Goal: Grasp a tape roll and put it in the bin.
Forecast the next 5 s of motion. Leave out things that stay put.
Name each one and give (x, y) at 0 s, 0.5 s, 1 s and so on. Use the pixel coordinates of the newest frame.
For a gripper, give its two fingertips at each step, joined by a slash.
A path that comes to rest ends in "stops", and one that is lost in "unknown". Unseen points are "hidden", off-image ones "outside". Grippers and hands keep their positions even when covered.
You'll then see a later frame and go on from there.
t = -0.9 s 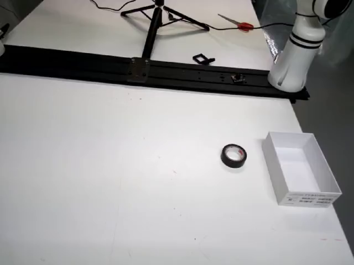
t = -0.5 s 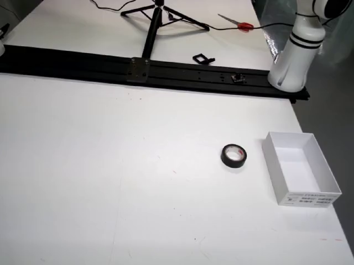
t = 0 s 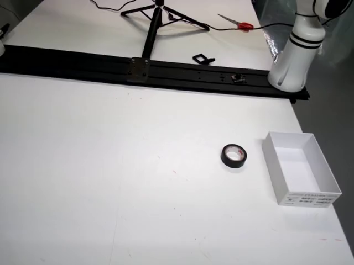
gripper: outside outside (224, 29)/(225, 30) (253, 63)/(249, 62) (254, 105)/(249, 96) (251, 127)/(247, 114) (249, 138)/(243, 121) (253, 153)/(244, 134) (253, 164)/(244, 143) (247, 169)/(239, 151) (240, 165)/(239, 163)

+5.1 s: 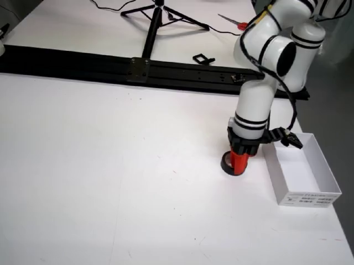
black tape roll: (234, 163) (233, 160) (254, 139) (290, 128) (307, 132) (305, 144) (308, 188) stops
gripper: (240, 165)/(239, 164) (239, 159)/(239, 158) (258, 136)/(258, 135) (307, 120)/(307, 120) (320, 128)/(320, 128) (318, 145)/(316, 143) (316, 149)/(316, 149) (300, 138)/(300, 138) (257, 90)/(257, 90) (208, 39)/(208, 39) (179, 4)/(179, 4)

